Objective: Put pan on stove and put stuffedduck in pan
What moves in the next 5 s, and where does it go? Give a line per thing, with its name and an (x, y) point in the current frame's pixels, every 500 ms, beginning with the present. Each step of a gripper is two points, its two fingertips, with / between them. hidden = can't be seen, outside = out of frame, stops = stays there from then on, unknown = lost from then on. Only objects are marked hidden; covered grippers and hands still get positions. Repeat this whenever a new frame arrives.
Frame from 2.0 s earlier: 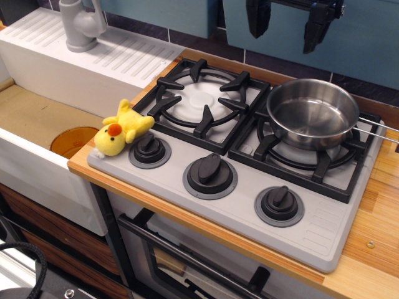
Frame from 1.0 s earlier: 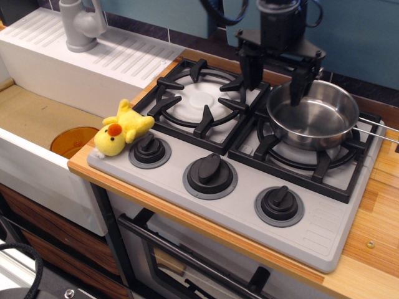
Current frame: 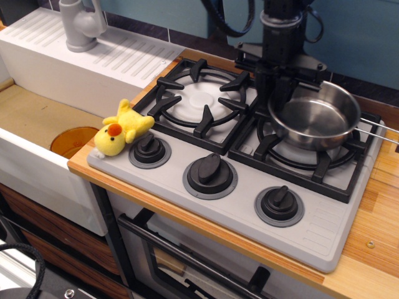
steel pan with wire handle: (315, 115) (319, 111) (312, 98) (294, 46) (243, 26) (216, 32) (198, 59) (191, 75) (185, 80) stops
black robot gripper: (264, 106)/(276, 109) (271, 93)/(280, 96) (267, 72)/(276, 75) (246, 16)/(255, 19) (196, 0)/(205, 2) (175, 8)/(183, 12) (160, 37)/(168, 42) (150, 30)/(168, 37) (138, 1)/(173, 14) (146, 0)/(181, 12) (137, 5)/(172, 19)

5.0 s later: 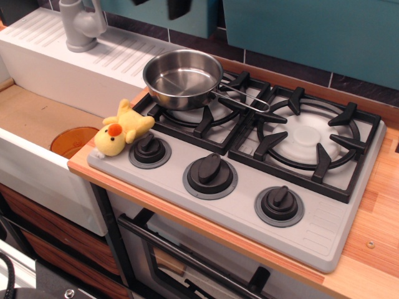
yellow stuffed duck: (122, 130) (122, 130) (122, 130) (122, 130) (122, 129) (123, 114) (123, 100) (107, 47) (150, 27) (168, 55) (170, 75)
black robot gripper: (137, 5)/(172, 19) (91, 48)/(128, 66) (75, 100)/(111, 121) (87, 117)/(121, 140) (97, 131)/(125, 151) (100, 115)/(124, 131) (104, 98)/(123, 111) (86, 46)/(107, 59) (130, 27)/(149, 39) (140, 28)/(170, 42) (142, 29)/(176, 45)

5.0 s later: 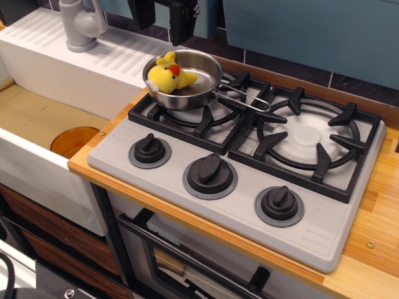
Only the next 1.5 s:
black robot gripper: (142, 29)/(176, 45) (147, 33)/(183, 48) (153, 24)/(191, 40) (158, 15)/(196, 31)

